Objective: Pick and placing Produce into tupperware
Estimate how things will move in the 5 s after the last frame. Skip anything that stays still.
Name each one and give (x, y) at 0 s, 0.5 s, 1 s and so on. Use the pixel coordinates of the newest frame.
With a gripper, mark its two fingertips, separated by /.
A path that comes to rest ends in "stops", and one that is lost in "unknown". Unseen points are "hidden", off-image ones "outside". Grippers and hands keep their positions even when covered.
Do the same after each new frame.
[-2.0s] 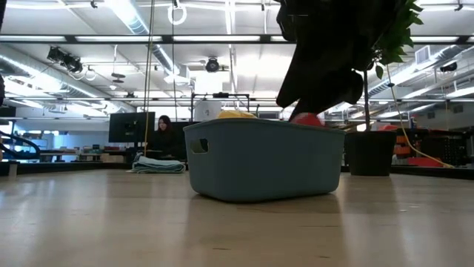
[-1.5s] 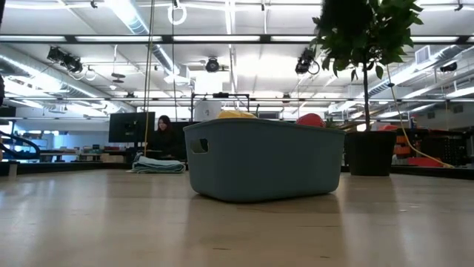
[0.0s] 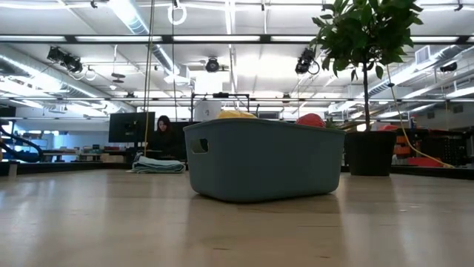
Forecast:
robot's left gripper: outside outside outside (187, 10)/(187, 1) (188, 19)/(187, 11) (164, 32)/(162, 24) (145, 29)/(142, 21) (133, 27)/(130, 19) (136, 44)/(133, 37) (134, 89)/(132, 84) (132, 98)/(130, 93)
robot's right gripper: outside outside outside/(396, 16) (404, 7)/(379, 34) (378, 29)/(367, 49) (384, 31)/(370, 51) (383, 37)/(370, 55) (391, 40)/(377, 59) (383, 55)/(370, 73) (383, 60)/(370, 78) (383, 64)/(370, 81)

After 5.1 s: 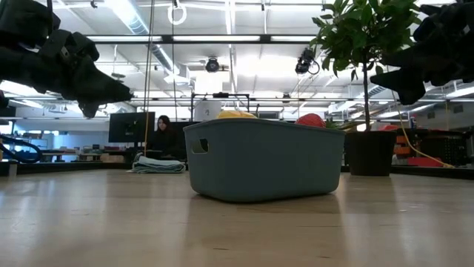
robot's left gripper: (132, 98)/(130, 92) (132, 92)/(130, 86) (130, 70)/(128, 63) stops

